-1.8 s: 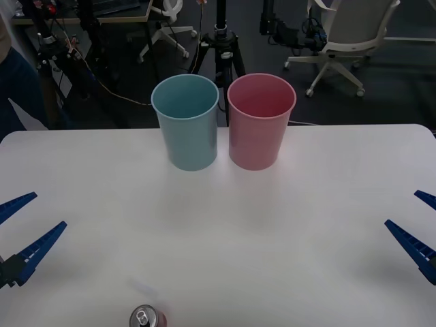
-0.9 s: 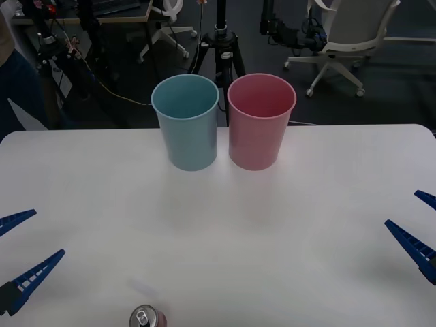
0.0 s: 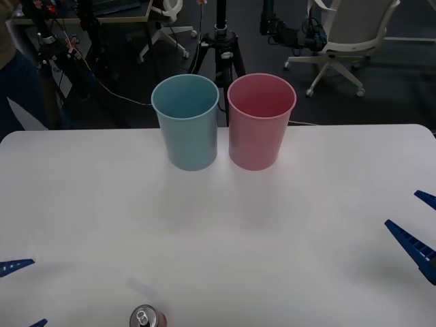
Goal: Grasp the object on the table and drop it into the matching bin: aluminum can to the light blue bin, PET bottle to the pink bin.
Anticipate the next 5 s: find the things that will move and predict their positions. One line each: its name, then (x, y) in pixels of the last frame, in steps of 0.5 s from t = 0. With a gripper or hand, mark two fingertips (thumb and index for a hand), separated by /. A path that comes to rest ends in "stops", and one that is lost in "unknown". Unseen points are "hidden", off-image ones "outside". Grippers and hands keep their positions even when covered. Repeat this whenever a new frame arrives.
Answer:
red aluminum can: (149, 320) (149, 320) (149, 320) (149, 320) (149, 320) (149, 320) (149, 320) (148, 320) (147, 319) (142, 309) (127, 276)
hand on the right: outside outside (0, 38)/(3, 55) (4, 36)/(12, 56) (9, 35)/(19, 56) (14, 34)/(24, 56) (18, 34)/(28, 56) (18, 33)/(29, 55) (17, 32)/(28, 54) (12, 26)/(24, 48) (1, 16)/(14, 38)
robot's left gripper: (43, 318)/(30, 264) outside/(61, 287) outside/(77, 295) outside/(111, 297) outside/(134, 294) outside/(150, 291) outside/(155, 290) outside/(158, 296) (162, 324)/(161, 316) (160, 319)/(159, 311) (144, 276)/(142, 270)

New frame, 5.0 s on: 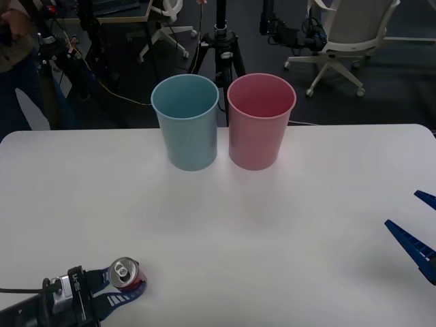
red aluminum can: (127, 276) (106, 242) (95, 228) (83, 187) (81, 133) (87, 84) (129, 62) (157, 49) (175, 57) (184, 62) (193, 125)
hand on the right: (1, 16)/(14, 38) (0, 8)/(5, 32) (0, 7)/(1, 27) outside outside outside outside outside outside outside outside
robot's left gripper: (144, 276)/(142, 270) (121, 238)/(117, 234) (111, 224)/(107, 220) (97, 183)/(93, 179) (79, 132)/(75, 128) (103, 79)/(98, 75) (147, 54)/(142, 51) (170, 44)/(166, 42) (187, 53)/(183, 51) (194, 62)/(190, 60) (207, 64)/(183, 51)

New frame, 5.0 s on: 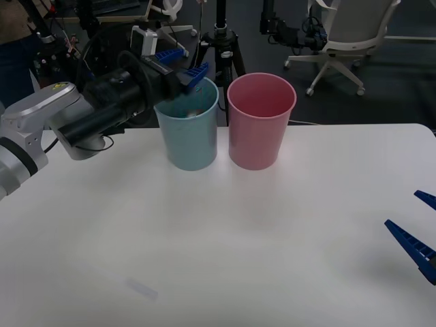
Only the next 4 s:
robot's left gripper: (207, 64)/(183, 51) (211, 64)/(180, 47) (206, 64)/(175, 45) (180, 72)/(150, 53) (143, 82)/(111, 62) (116, 111)/(84, 86) (96, 133)/(63, 106) (84, 160)/(52, 132) (75, 197)/(44, 165)

